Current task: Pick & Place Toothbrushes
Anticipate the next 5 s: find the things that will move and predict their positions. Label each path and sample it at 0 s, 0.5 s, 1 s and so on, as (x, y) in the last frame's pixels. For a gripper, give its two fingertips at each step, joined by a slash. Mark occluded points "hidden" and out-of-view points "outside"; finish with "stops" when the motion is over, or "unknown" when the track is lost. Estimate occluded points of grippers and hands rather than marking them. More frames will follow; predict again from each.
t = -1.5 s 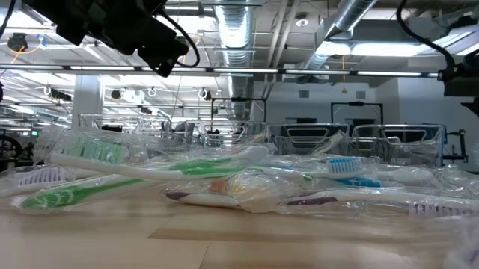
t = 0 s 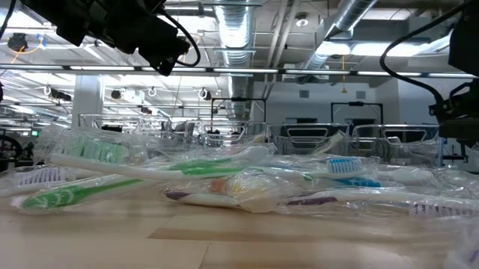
wrapped purple and white toothbrush: hidden hidden hidden hidden hidden hidden (447, 66) (431, 63) (409, 81) (393, 105) (389, 123)
robot's left gripper: (186, 46)/(175, 35) (186, 46)/(175, 35) (186, 46)/(175, 35) (186, 46)/(175, 35) (186, 46)/(175, 35) (186, 46)/(175, 35) (187, 45)/(176, 34) (187, 45)/(176, 34) (186, 47)/(175, 36) (180, 59)/(168, 49) (180, 58)/(168, 48)
robot's right gripper: outside outside outside outside outside outside (428, 63)/(429, 63) (399, 61)/(399, 61) (376, 78)/(376, 78) (372, 104)/(372, 104) (371, 125)/(371, 125)

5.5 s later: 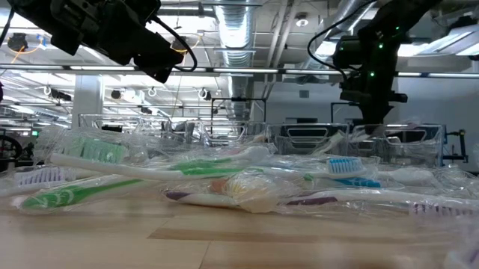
wrapped purple and white toothbrush: (385, 132) (387, 142) (389, 152) stops
robot's left gripper: (180, 58)/(168, 48) (180, 58)/(168, 49) (181, 56)/(169, 47) (182, 55)/(170, 46) (183, 51)/(172, 41) (185, 48)/(173, 37) (186, 45)/(175, 34) (184, 44)/(173, 32) (146, 30)/(124, 16) (154, 32)/(134, 19) (166, 27)/(135, 4)
robot's right gripper: (368, 134)/(368, 134) (370, 134)/(370, 134) (370, 134)/(370, 134) (363, 133)/(370, 132) (370, 108)/(380, 107) (371, 39)/(376, 53) outside outside outside/(276, 13) (312, 27)/(324, 35) (353, 30)/(363, 41)

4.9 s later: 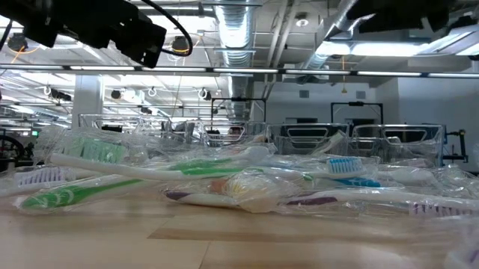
wrapped green and white toothbrush: (123, 169) (123, 169) (123, 169) (123, 169) (123, 169) (123, 169) (123, 169) (123, 169) (122, 167) (120, 153) (120, 147)
robot's left gripper: (162, 32)/(135, 13) (169, 22)/outside (117, 53)/(54, 19) (137, 53)/(88, 24) (119, 102)/(83, 91) (97, 151)/(68, 149) (80, 180)/(52, 183) (77, 184)/(60, 186) (69, 184)/(66, 184) (66, 167)/(64, 166) (67, 159)/(65, 159)
robot's right gripper: (349, 18)/(359, 30) (376, 68)/(383, 77) (379, 77)/(386, 85) (379, 81)/(386, 91) (373, 86)/(381, 94) (368, 90)/(376, 96) stops

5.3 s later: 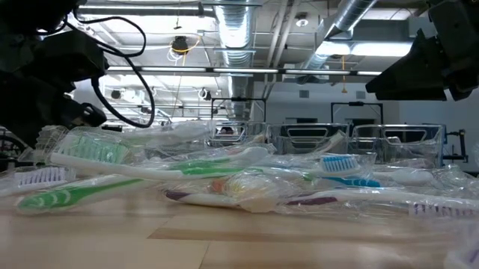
wrapped green and white toothbrush: (120, 143) (137, 93) (165, 39) (144, 3) (162, 6) (200, 12) (216, 13) (217, 12) (217, 12) (216, 13) (231, 24)
robot's left gripper: (61, 158)/(59, 158) (71, 123)/(69, 121) (122, 69)/(119, 67) outside outside (201, 18)/(200, 16) (214, 24)/(214, 23) (214, 25)/(214, 23) (214, 25)/(213, 24) (214, 28)/(212, 25) (211, 37)/(205, 26)
robot's right gripper: (367, 88)/(376, 96) (367, 90)/(376, 98) (362, 92)/(372, 99) (345, 87)/(356, 96) (315, 29)/(326, 45) (286, 28)/(297, 47) outside/(278, 1) outside outside outside outside

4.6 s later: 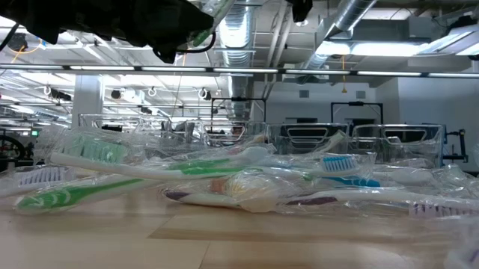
wrapped green and white toothbrush: (216, 13) (242, 24) (290, 24) (305, 38) (308, 72) (311, 99) (299, 153) stops
robot's left gripper: (214, 28)/(212, 24) (209, 42)/(202, 31) (207, 36)/(194, 18) (206, 36)/(194, 19) (199, 52)/(186, 37) (198, 54)/(185, 40) (198, 54)/(185, 40) (192, 27)/(175, 14) (168, 16)/outside stops
robot's right gripper: outside outside outside (307, 40)/(308, 40) (304, 83)/(304, 82) (309, 102)/(310, 100) (302, 100)/(305, 95) (306, 91)/(309, 85) (359, 60)/(353, 69) (357, 24)/(351, 43) (340, 96)/(344, 106)

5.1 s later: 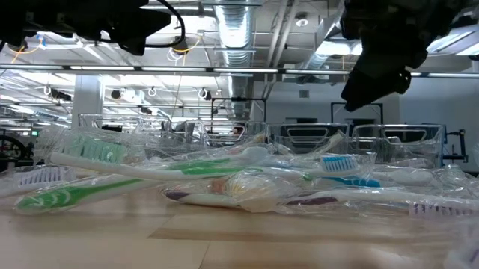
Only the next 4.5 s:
wrapped blue and white toothbrush: (370, 178) (370, 178) (371, 178) (372, 179) (374, 179) (385, 179) (403, 158) (404, 80) (395, 25) (415, 9)
robot's left gripper: (168, 18)/outside (164, 28)/(143, 11) (165, 25)/(144, 7) (165, 25)/(144, 8) (165, 25)/(144, 8) (165, 25)/(144, 8) (165, 25)/(144, 8) (165, 25)/(144, 7) (177, 14)/outside (216, 30)/(204, 12)
robot's right gripper: (342, 99)/(346, 109) (343, 105)/(347, 116) (338, 102)/(341, 112) (329, 157)/(334, 160) (327, 192)/(333, 191) (332, 190)/(333, 190) (356, 169)/(356, 169) (354, 86)/(354, 85) outside outside

